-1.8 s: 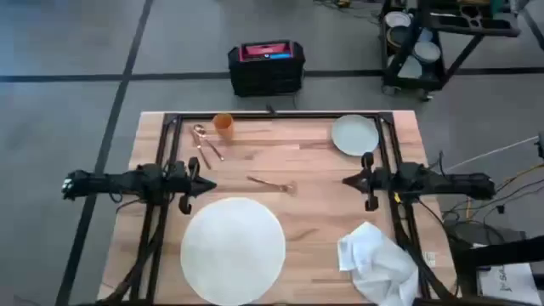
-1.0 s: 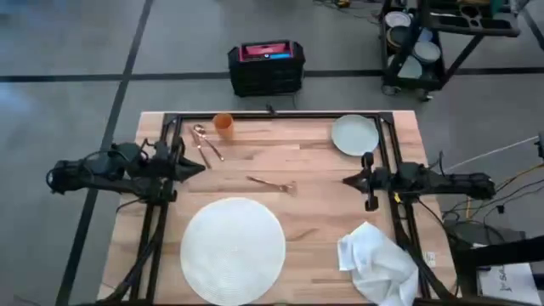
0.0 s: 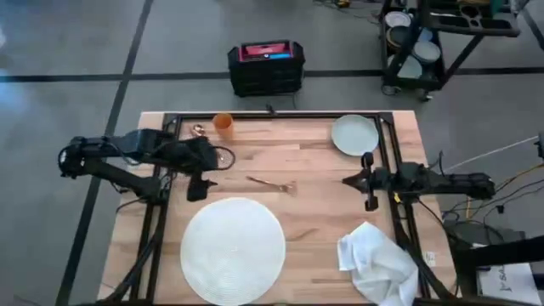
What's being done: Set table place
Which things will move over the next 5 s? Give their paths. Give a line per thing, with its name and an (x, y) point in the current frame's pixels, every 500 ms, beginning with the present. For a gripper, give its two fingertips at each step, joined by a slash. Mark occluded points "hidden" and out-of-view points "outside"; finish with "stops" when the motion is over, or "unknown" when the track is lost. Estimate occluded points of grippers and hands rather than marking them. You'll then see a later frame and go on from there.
left gripper: (218, 167)/(218, 184) (226, 157)/(229, 173) (233, 147)/(238, 164) (232, 142)/(237, 159) (230, 141)/(234, 158) (221, 141)/(226, 158) (213, 137)/(217, 153) (213, 136)/(217, 152) (212, 134)/(216, 149) stops
right gripper: (343, 182)/(343, 180) (343, 182)/(343, 180) (343, 182)/(343, 180) (348, 175)/(348, 173) (361, 157)/(361, 154) (347, 182)/(346, 177) (368, 237)/(361, 226) (371, 261)/(361, 248) (364, 271)/(354, 258) (359, 273)/(350, 259) (354, 273)/(346, 260)

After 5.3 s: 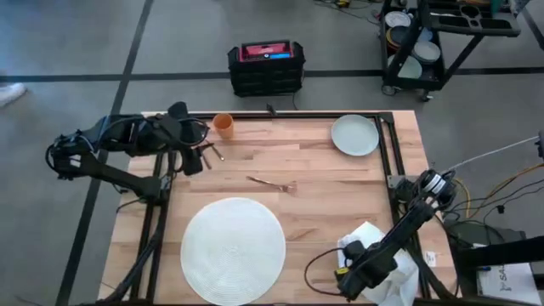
white cloth napkin: (380, 264) (380, 264) (380, 264) (380, 264) (380, 264) (381, 263) (381, 263) (382, 262) (381, 259) (377, 252) (357, 233)
right gripper: (353, 274)/(344, 261) (352, 274)/(344, 262) (349, 273)/(343, 263) (346, 272)/(341, 265) (343, 271)/(339, 266) (345, 268)/(342, 264) (342, 267)/(339, 263) (344, 263)/(341, 259) (354, 264)/(351, 261) (374, 277)/(371, 274) (355, 250)/(352, 245)

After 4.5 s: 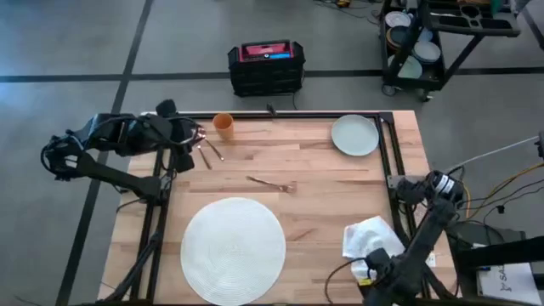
white cloth napkin: (377, 252) (357, 233) (337, 214) (321, 199) stops
right gripper: (374, 277)/(371, 274) (355, 250)/(352, 245) (337, 224)/(333, 217) (322, 208)/(318, 200) (322, 239)/(317, 225) (316, 245)/(310, 229) (313, 245)/(308, 229) (312, 244)/(307, 229) (311, 241)/(307, 228) (315, 232)/(311, 218) (314, 241)/(312, 227)

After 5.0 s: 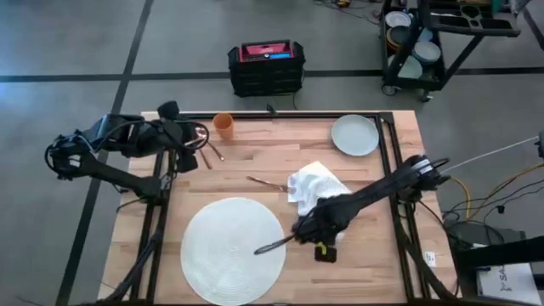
white cloth napkin: (321, 199) (321, 199) (321, 199) (321, 199) (319, 202) (312, 206) (306, 198) (299, 174) (295, 156) (294, 147) (293, 143)
left gripper: (201, 125)/(206, 139) (198, 125)/(203, 139) (196, 124)/(200, 139) (195, 124)/(199, 139) (195, 124)/(199, 139) (197, 125)/(201, 140) (206, 133)/(210, 147) (223, 143)/(226, 153) (242, 148)/(246, 157) (262, 150)/(269, 159) (264, 136)/(276, 143)
right gripper: (314, 241)/(312, 227) (316, 238)/(314, 227) (317, 234)/(316, 228) (316, 230)/(316, 227) (313, 222)/(312, 218) (311, 200)/(310, 197) (303, 166)/(303, 164) (298, 132)/(297, 129) (296, 106)/(296, 103) (291, 90)/(291, 88) (282, 85)/(282, 83)

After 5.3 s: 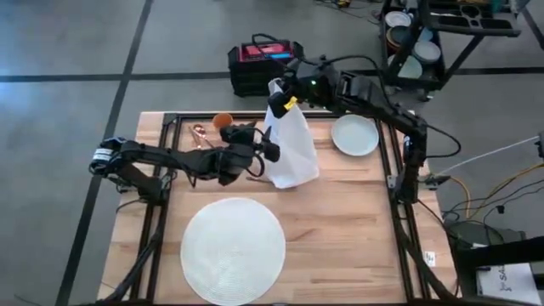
white cloth napkin: (291, 141) (288, 139) (285, 136) (283, 136) (281, 135) (280, 135) stops
left gripper: (257, 122)/(271, 127) (259, 121)/(273, 125) (261, 121)/(275, 124) (268, 119)/(282, 125) (261, 123)/(276, 130) (251, 124)/(266, 129) (249, 122)/(263, 127) (248, 128)/(256, 132) (241, 138)/(246, 141) (238, 145)/(241, 146) (237, 147)/(241, 148)
right gripper: (275, 83)/(275, 81) (270, 82)/(270, 79) (265, 80)/(265, 78) (263, 80)/(263, 77) (263, 78)/(263, 76) stops

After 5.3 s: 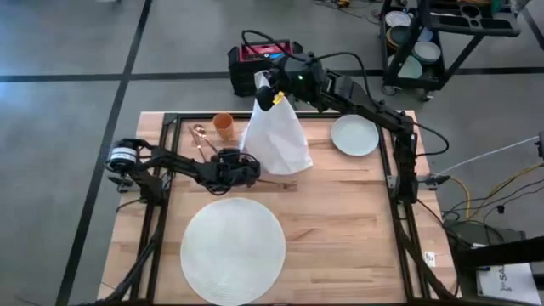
left gripper: (237, 148)/(241, 149) (238, 147)/(241, 148) (238, 145)/(242, 147) (238, 144)/(242, 146) (239, 143)/(242, 145) (239, 139)/(243, 141) (240, 139)/(243, 140) (238, 139)/(241, 140) (237, 132)/(241, 134) (242, 131)/(245, 133) (248, 129)/(252, 131)

